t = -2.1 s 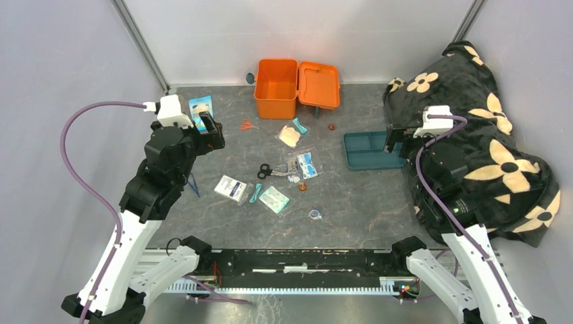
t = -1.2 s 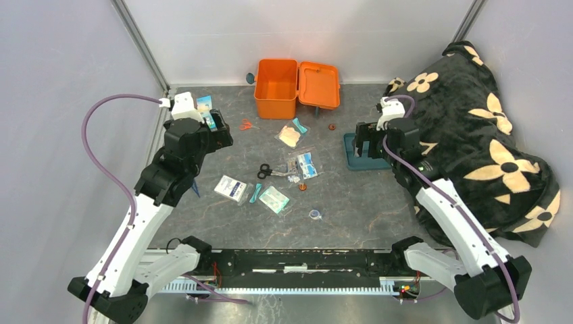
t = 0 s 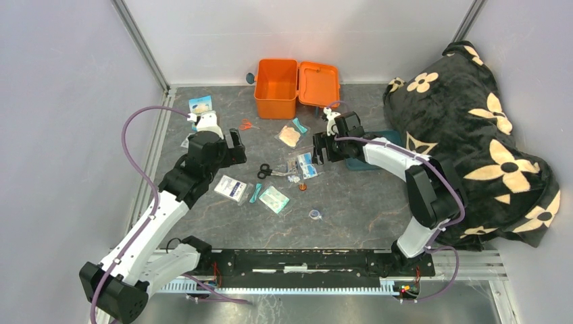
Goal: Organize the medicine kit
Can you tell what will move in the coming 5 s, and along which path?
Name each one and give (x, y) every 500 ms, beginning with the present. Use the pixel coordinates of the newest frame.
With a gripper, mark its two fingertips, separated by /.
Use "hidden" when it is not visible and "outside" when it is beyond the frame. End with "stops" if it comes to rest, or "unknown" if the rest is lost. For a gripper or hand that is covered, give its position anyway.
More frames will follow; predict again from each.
small clear bag of blue-white wipes: (307, 165) (308, 164) (309, 163) (310, 145) (300, 100) (285, 75) (285, 82) (285, 90) stops
robot's left gripper: (217, 150)/(243, 146) (219, 151)/(245, 147) (220, 151)/(245, 147) (220, 151)/(245, 147) (220, 151)/(245, 147) (219, 151)/(245, 147) (217, 150)/(243, 146) (217, 151)/(242, 146) (237, 139)/(260, 135) (264, 130)/(283, 126) (271, 127)/(288, 124)
robot's right gripper: (313, 161)/(330, 156) (312, 163)/(326, 159) (314, 160)/(318, 159) (318, 144)/(318, 144) (303, 88)/(303, 88) (287, 72)/(287, 72) (284, 66)/(295, 65) (313, 66)/(327, 64) (328, 142)/(342, 142) (336, 161)/(350, 159) (338, 169)/(353, 165)

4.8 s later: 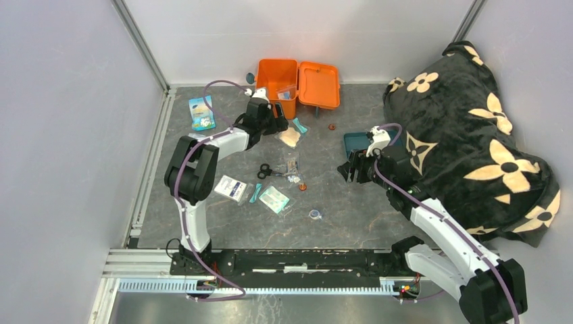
bag of beige gloves: (289, 136) (289, 136) (293, 136) (292, 135) (293, 103) (282, 81) (278, 89) stops
small teal sachet: (300, 125) (300, 125) (301, 125) (298, 124) (304, 97) (318, 123) (322, 133) stops
robot's left gripper: (270, 126)/(287, 123) (276, 133)/(291, 131) (283, 134)/(288, 133) (284, 139)/(284, 139) (281, 112)/(281, 112) (267, 72)/(267, 72) (266, 74)/(270, 73) (244, 85)/(253, 82) (190, 104)/(199, 98) (187, 122)/(198, 116) (191, 127)/(200, 122)
robot's right gripper: (338, 168)/(352, 164) (339, 170)/(353, 166) (339, 170)/(354, 166) (340, 170)/(355, 166) (342, 168)/(357, 165) (345, 169)/(361, 166) (347, 171)/(363, 168) (347, 171)/(363, 168) (345, 171)/(362, 168) stops

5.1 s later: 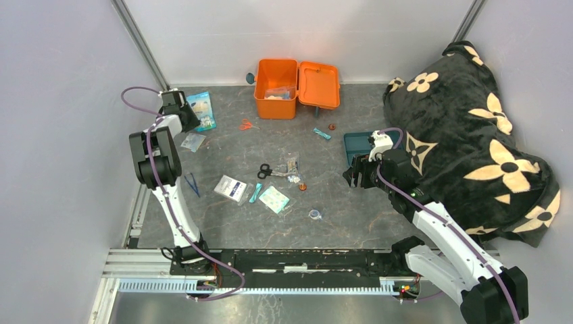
large light blue pouch: (201, 112) (199, 110) (207, 81) (257, 66) (274, 80) (278, 90) stops
robot's left gripper: (195, 126)/(199, 123) (196, 118)/(196, 118) (202, 94)/(202, 94) (250, 75)/(250, 75) (263, 86)/(264, 86) (258, 90)/(263, 89) (229, 113)/(235, 110) (208, 157)/(216, 152) (206, 173)/(218, 165) stops
robot's right gripper: (343, 174)/(359, 171) (344, 173)/(360, 170) (344, 173)/(360, 169) (344, 173)/(360, 169) (345, 173)/(362, 169) (346, 173)/(362, 169) (345, 175)/(362, 171) (319, 172)/(334, 168) (299, 166)/(313, 163) (291, 162)/(304, 160) (294, 160)/(297, 160)

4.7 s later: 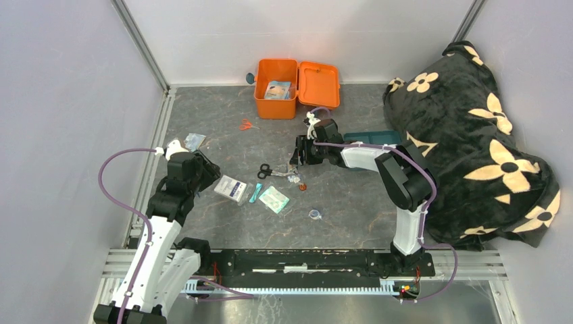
clear bag of cotton swabs: (293, 170) (296, 153) (300, 136) (288, 91) (286, 83) (287, 88) stops
white gauze packet: (232, 188) (232, 188) (232, 188) (232, 188) (232, 188) (232, 188) (232, 188) (232, 188) (233, 186) (233, 168) (245, 121)
robot's left gripper: (205, 175)/(217, 167) (205, 175)/(216, 166) (204, 175)/(216, 167) (208, 176)/(220, 167) (211, 178)/(224, 169) (213, 185)/(225, 175) (215, 197)/(226, 186) (219, 198)/(228, 187) (225, 194)/(228, 191) (224, 173)/(224, 173) (238, 123)/(238, 123)
robot's right gripper: (291, 162)/(301, 161) (296, 158)/(296, 158) (302, 134)/(302, 134) (288, 75)/(288, 75) (288, 63)/(288, 63) (286, 68)/(298, 65) (317, 105)/(330, 104) (328, 136)/(342, 135) (331, 139)/(345, 137) (335, 139)/(350, 137) (341, 144)/(356, 142)

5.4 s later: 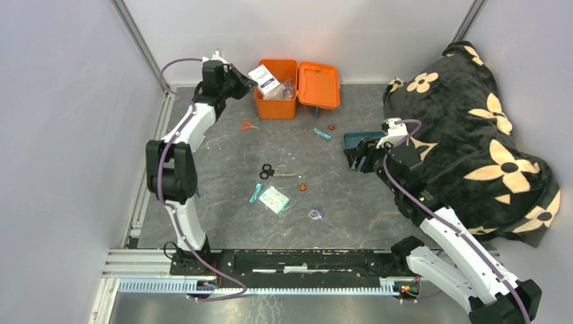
white gauze packet: (265, 80) (276, 89) stops
bag of green-white plasters: (275, 200) (275, 200) (275, 200) (275, 200) (275, 200) (275, 200) (274, 201) (272, 195) (283, 151) (290, 104) (281, 71)
robot's left gripper: (257, 83)/(257, 83) (265, 69)/(270, 66) (243, 98)/(249, 94) (233, 157)/(239, 152) (223, 165)/(232, 159) (222, 167)/(232, 161) (222, 170)/(232, 164) (222, 172)/(232, 166) (224, 172)/(233, 166) (227, 175)/(238, 168) (225, 176)/(238, 169)
robot's right gripper: (345, 149)/(361, 147) (349, 152)/(365, 150) (347, 155)/(365, 151) (325, 170)/(340, 164) (284, 184)/(297, 175) (281, 199)/(292, 191) (282, 201)/(287, 197) (285, 195)/(285, 195) (292, 167)/(292, 167) (303, 101)/(303, 101) (292, 75)/(292, 75)

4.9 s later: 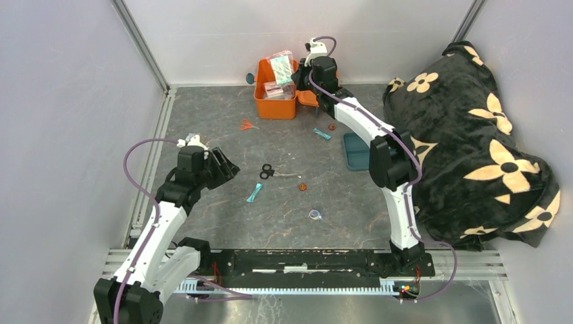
bag of green-white plasters: (282, 69) (276, 84) (277, 89) stops
small wrapped tape roll: (315, 214) (315, 214) (315, 214) (315, 214) (315, 214) (315, 214) (316, 213) (313, 188) (295, 131) (279, 82) (279, 89)
robot's right gripper: (292, 76)/(292, 76) (283, 73)/(292, 71) (320, 108)/(331, 105) (332, 198)/(346, 196) (320, 209)/(333, 208) (320, 213)/(328, 213) (323, 212)/(325, 212) (324, 195)/(324, 195) (295, 123)/(295, 123) (285, 80)/(285, 80) (282, 68)/(291, 67)

